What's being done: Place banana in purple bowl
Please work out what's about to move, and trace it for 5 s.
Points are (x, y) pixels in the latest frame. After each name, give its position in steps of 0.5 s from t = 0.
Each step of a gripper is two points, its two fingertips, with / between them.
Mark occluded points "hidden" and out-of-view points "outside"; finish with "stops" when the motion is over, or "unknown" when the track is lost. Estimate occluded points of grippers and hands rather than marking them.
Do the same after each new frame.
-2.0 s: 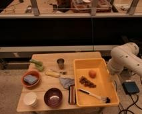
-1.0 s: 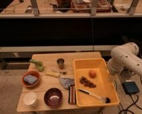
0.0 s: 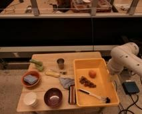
robot's right gripper: (109, 81)/(106, 68) (109, 81)/(106, 68) (102, 76)/(97, 63) (86, 72)/(81, 60) (84, 72)/(79, 59) (84, 72)/(79, 59) (73, 67)/(68, 56) (69, 66)/(64, 55) (65, 67)/(60, 56) (56, 68)/(51, 58) (53, 71)/(47, 63)

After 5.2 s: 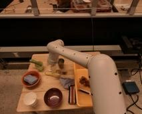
yellow banana: (53, 74) (53, 74) (53, 74) (53, 74) (53, 73) (54, 70) (54, 71) (52, 78) (51, 84) (50, 90) (50, 94)
robot's right gripper: (52, 73)/(47, 64) (52, 76)/(47, 67) (52, 77)/(48, 69) (51, 75)/(49, 72) (50, 74)/(50, 73) (52, 71)/(52, 70) (53, 68)/(52, 67) (50, 80)/(49, 79) (49, 81)/(48, 80) (48, 91)/(47, 89) (53, 97)/(48, 87)

